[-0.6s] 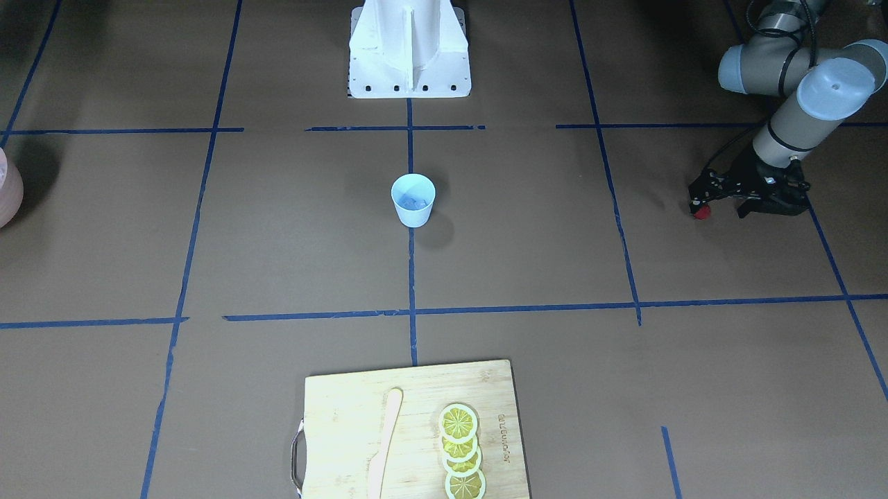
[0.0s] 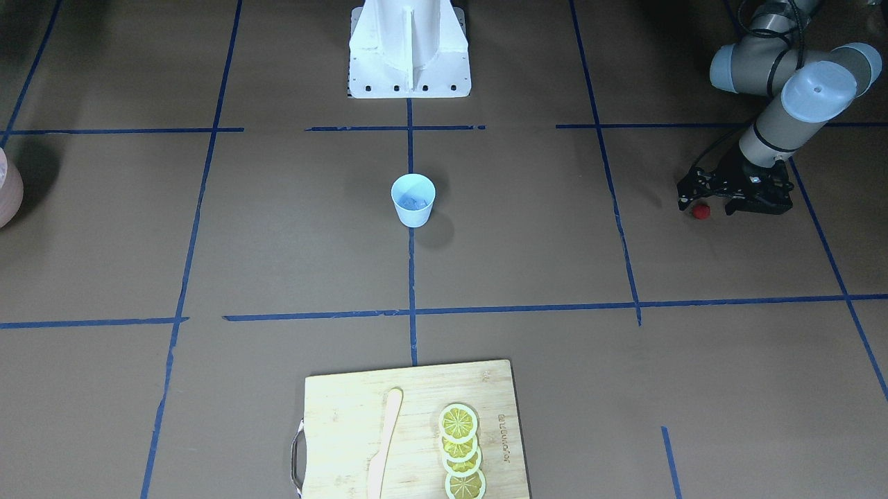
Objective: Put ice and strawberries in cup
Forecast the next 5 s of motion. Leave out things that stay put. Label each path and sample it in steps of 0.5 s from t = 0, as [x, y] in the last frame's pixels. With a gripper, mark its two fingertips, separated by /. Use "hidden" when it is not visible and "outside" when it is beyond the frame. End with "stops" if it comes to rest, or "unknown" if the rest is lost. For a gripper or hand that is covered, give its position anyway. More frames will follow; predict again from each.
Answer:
red strawberry: [701, 211] [699, 209] [698, 208] [646, 195] [577, 179] [509, 163] [468, 168] [440, 183] [411, 198] stops
robot gripper: [681, 207]/[728, 212] [685, 207]/[719, 211] [689, 207]/[710, 210] [637, 195]/[656, 196] [569, 179]/[588, 178] [501, 164]/[520, 161] [458, 164]/[486, 157] [427, 170]/[467, 159] [396, 177]/[447, 162] [510, 174]/[568, 168] [640, 169]/[703, 175]

